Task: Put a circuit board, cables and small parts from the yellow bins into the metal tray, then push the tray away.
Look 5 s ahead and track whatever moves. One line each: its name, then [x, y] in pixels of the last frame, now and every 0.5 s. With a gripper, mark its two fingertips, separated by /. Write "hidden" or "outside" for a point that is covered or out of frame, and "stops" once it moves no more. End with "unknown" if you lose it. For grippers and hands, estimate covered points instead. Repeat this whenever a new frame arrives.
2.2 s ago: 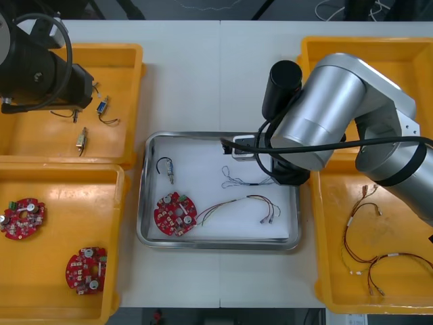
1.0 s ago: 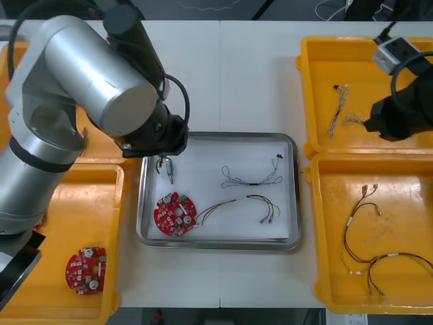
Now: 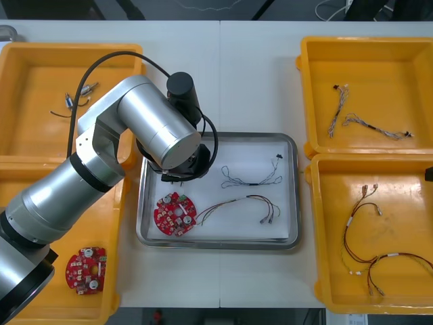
robot's left gripper: [196, 170]/[181, 169] [197, 170]/[176, 168] [169, 138]/[146, 140] [113, 127]/[89, 126] [47, 142]/[21, 144] [22, 167]/outside [19, 176]/outside stops
robot's right gripper: [426, 177]/outside [421, 185]/outside [386, 192]/[411, 190] [343, 181]/[363, 171] [315, 196]/[332, 179] [263, 217]/[275, 193] [225, 243]/[229, 217] [216, 253]/[219, 229] [213, 255]/[215, 232] [214, 253]/[215, 230] [215, 244]/[215, 237]

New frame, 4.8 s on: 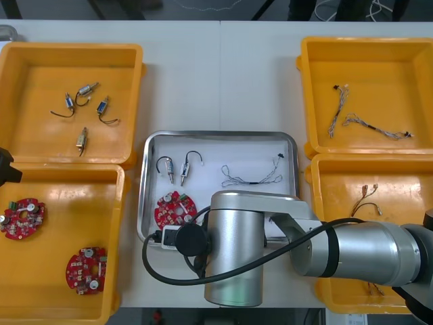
metal tray with white liner: [219, 190] [219, 174] [219, 159] [218, 144] [218, 127] [218, 110] [218, 95] [219, 91] [221, 87] stops
red circuit board: [175, 213] [175, 198] [176, 183] [176, 167] [176, 149] [177, 131] [178, 116] [180, 113] [182, 109] stops
multicolored cable: hidden hidden hidden [237, 160] [237, 143] [236, 126] [236, 112] [238, 108] [240, 104] stops
black and white twisted cable: [253, 175] [252, 160] [252, 146] [251, 132] [250, 116] [250, 100] [249, 87] [250, 83] [251, 79] stops
small silver solenoid with wire: [187, 167] [187, 153] [187, 139] [187, 125] [188, 109] [188, 93] [189, 80] [191, 76] [192, 72] stops
small silver solenoid with wire: [168, 167] [168, 154] [168, 140] [169, 126] [170, 110] [170, 94] [172, 81] [173, 77] [175, 73] stops
robot's right gripper: [214, 249]/[216, 233] [215, 242]/[216, 235] [212, 221]/[213, 215] [215, 195]/[215, 190] [213, 173]/[213, 168] [213, 152]/[213, 147] [212, 138]/[212, 133] [216, 132]/[216, 127] [220, 145]/[220, 124] [220, 163]/[224, 139] [240, 165]/[255, 143]

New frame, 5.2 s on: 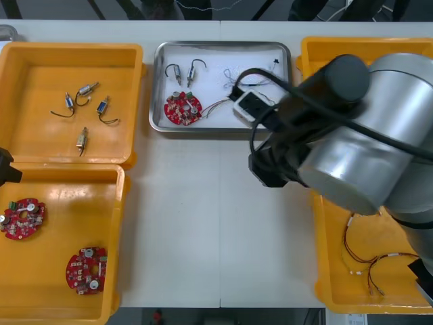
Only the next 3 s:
robot's right gripper: [258, 164]/[276, 145] [310, 155]/[333, 145] [363, 168]/[387, 167] [387, 191]/[413, 192] [399, 199]/[426, 200] [402, 197]/[429, 198] [402, 197]/[429, 198]

